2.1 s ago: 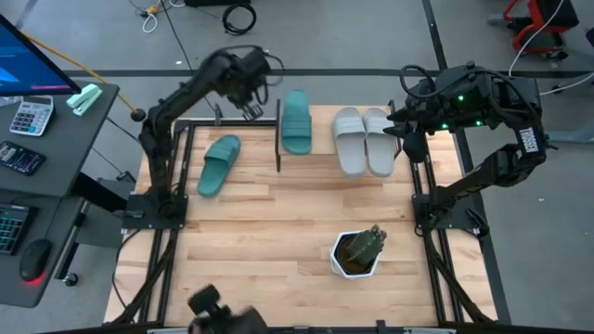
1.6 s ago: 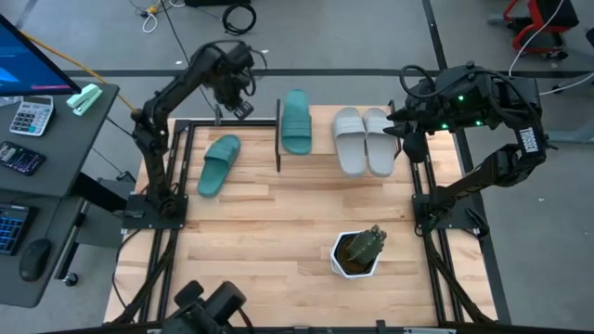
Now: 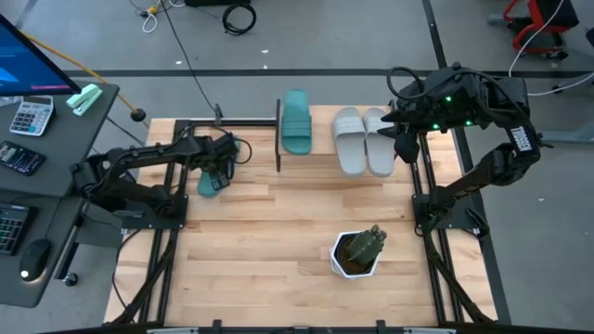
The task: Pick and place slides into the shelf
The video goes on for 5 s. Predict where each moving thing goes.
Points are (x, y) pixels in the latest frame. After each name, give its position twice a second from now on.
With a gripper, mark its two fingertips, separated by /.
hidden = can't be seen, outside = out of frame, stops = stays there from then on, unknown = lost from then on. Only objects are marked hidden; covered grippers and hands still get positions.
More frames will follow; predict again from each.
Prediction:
teal slide sandal: (218, 165) (218, 165) (218, 165) (218, 165) (220, 164) (221, 162) (225, 142) (239, 131) (252, 137) (263, 137) (275, 140)
robot's left gripper: (218, 162)/(221, 169) (215, 157)/(219, 168) (208, 147)/(214, 161) (213, 148)/(218, 162) (214, 146)/(220, 156) (216, 153)/(217, 153) (217, 129)/(218, 130) (232, 108)/(232, 109) (258, 116)/(258, 117) (261, 112)/(261, 114) (278, 120)/(278, 121)
robot's right gripper: (378, 133)/(381, 121) (378, 133)/(381, 121) (378, 133)/(381, 122) (378, 133)/(381, 122) (377, 133)/(381, 122) (377, 132)/(382, 122) (377, 132)/(382, 122) (381, 118)/(386, 107) (369, 107)/(372, 97) (378, 104)/(368, 91) (351, 110)/(339, 92)

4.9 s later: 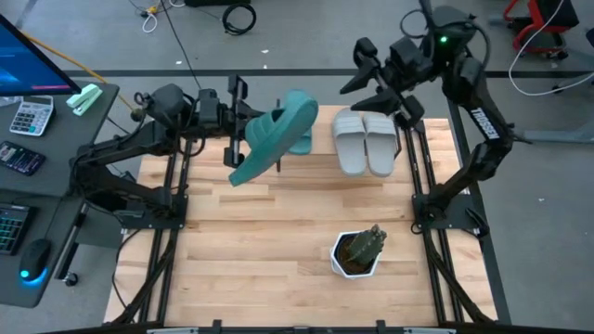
teal slide sandal: (274, 139) (279, 143) (289, 149) (290, 151) (303, 157) (317, 141) (342, 101) (339, 93) stops
robot's left gripper: (276, 118)/(276, 120) (283, 123)/(283, 124) (295, 130)/(295, 131) (297, 130)/(297, 133) (289, 116)/(288, 123) (261, 76)/(264, 92) (252, 75)/(254, 88) (260, 82)/(261, 94) (264, 90)/(265, 100) stops
robot's right gripper: (355, 107)/(344, 91) (348, 113)/(332, 82) (337, 130)/(317, 105) (334, 138)/(331, 135) (342, 136)/(338, 133) (361, 133)/(358, 129) (351, 101)/(350, 98) (330, 97)/(330, 94) (316, 103)/(316, 100) (319, 95)/(319, 92) (319, 96)/(319, 93)

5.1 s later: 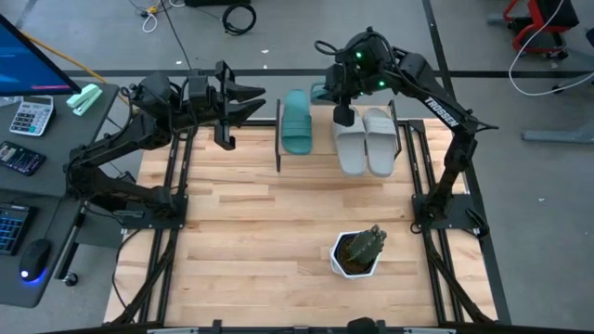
teal slide sandal: (335, 91) (328, 102) (326, 103) (327, 99) (327, 101) (326, 102) (326, 101) (329, 92) (335, 81) (333, 85) (329, 94)
robot's right gripper: (318, 97)/(318, 94) (312, 119)/(312, 116) (311, 102)/(311, 99) (312, 102)/(312, 99) (311, 113)/(311, 110) (311, 107)/(311, 104) (313, 102)/(313, 99) (314, 96)/(314, 93) (319, 82)/(320, 79) (316, 89)/(316, 86) (312, 105)/(312, 102)

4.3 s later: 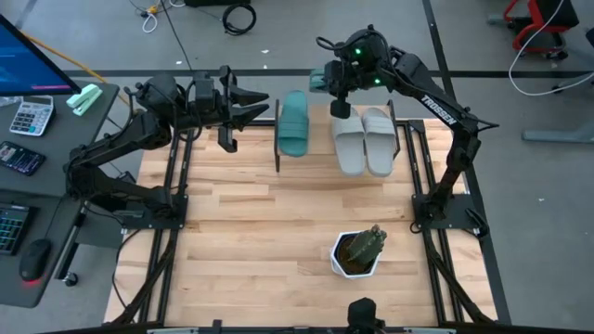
teal slide sandal: (334, 82) (330, 90) (327, 99) (324, 107) (322, 111) (321, 117) stops
robot's left gripper: (268, 96)/(269, 105) (269, 97)/(269, 106) (269, 97)/(269, 106) (269, 98)/(270, 107) (269, 98)/(270, 107) (269, 97)/(270, 106) (269, 97)/(270, 106) (269, 97)/(270, 106) (269, 97)/(270, 106) (270, 99)/(271, 109) (272, 115)/(273, 123)
robot's right gripper: (317, 86)/(317, 83) (315, 96)/(315, 93) (307, 113)/(307, 110) (310, 120)/(309, 117) (311, 126)/(311, 123) (311, 135)/(310, 130) (316, 144)/(314, 130) (323, 145)/(321, 127) (344, 129)/(346, 112) (356, 137)/(358, 121) (342, 141)/(341, 124)

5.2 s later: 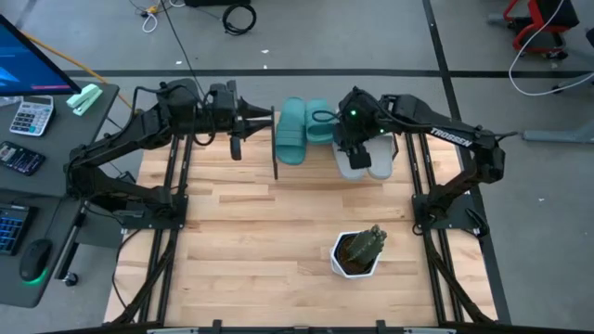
teal slide sandal: (321, 121) (323, 121) (324, 121) (324, 123) (323, 127) (322, 131) (323, 134) (323, 138) stops
robot's right gripper: (338, 149)/(335, 132) (327, 150)/(324, 133) (324, 141)/(324, 139) (332, 130)/(332, 128) (319, 134)/(320, 132) (318, 143)/(319, 141) (322, 154)/(323, 152) (323, 164)/(323, 161) (330, 171)/(330, 160) (337, 174)/(337, 158) (349, 169)/(348, 151)

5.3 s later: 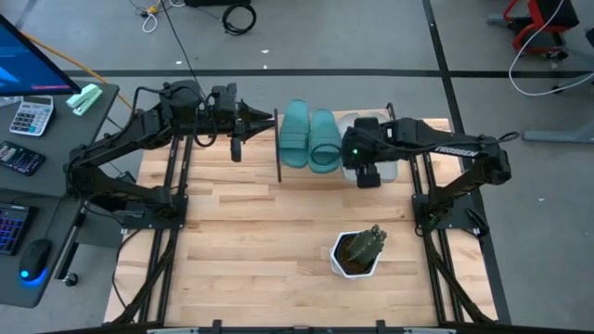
white slide sandal: (355, 148) (355, 148) (355, 147) (355, 140) (355, 133) (353, 129) (353, 129) (351, 126) (348, 121) (346, 120) (343, 121)
white slide sandal: (382, 147) (382, 147) (383, 146) (383, 144) (382, 142) (379, 140) (378, 139) (375, 137) (371, 135) stops
robot's right gripper: (355, 165)/(354, 147) (353, 146)/(353, 130) (356, 142)/(356, 132) (356, 126)/(356, 125) (359, 119)/(359, 118) (355, 119)/(355, 119) (355, 114)/(355, 114) (350, 109)/(350, 109) (351, 107)/(351, 106) (354, 97)/(354, 97) (349, 100)/(349, 100)

